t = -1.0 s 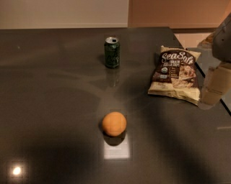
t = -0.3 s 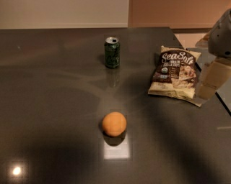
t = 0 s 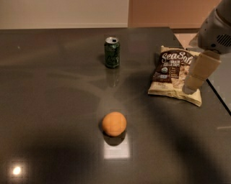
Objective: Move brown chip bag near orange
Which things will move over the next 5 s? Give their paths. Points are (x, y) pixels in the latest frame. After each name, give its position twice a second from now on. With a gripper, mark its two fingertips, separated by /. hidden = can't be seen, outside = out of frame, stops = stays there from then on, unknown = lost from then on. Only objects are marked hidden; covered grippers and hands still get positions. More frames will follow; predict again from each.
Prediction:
robot gripper: (187, 92)/(190, 44) (175, 81)/(186, 42) (168, 74)/(182, 42) (165, 72)/(182, 45) (167, 73)/(184, 47) (170, 72)/(186, 48) (172, 72)/(187, 49) (173, 72)/(186, 52) (174, 70)/(183, 55) (175, 67)/(180, 60) (178, 62)/(180, 57)

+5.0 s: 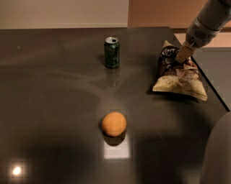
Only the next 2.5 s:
brown chip bag: (179, 72) (178, 74) (176, 77) (170, 85) (163, 94) (159, 101)
robot gripper: (178, 62)/(180, 57) (177, 62)/(180, 57) (175, 64)/(177, 59) (169, 71)/(171, 64) (162, 79)/(163, 71) (157, 84)/(158, 77)

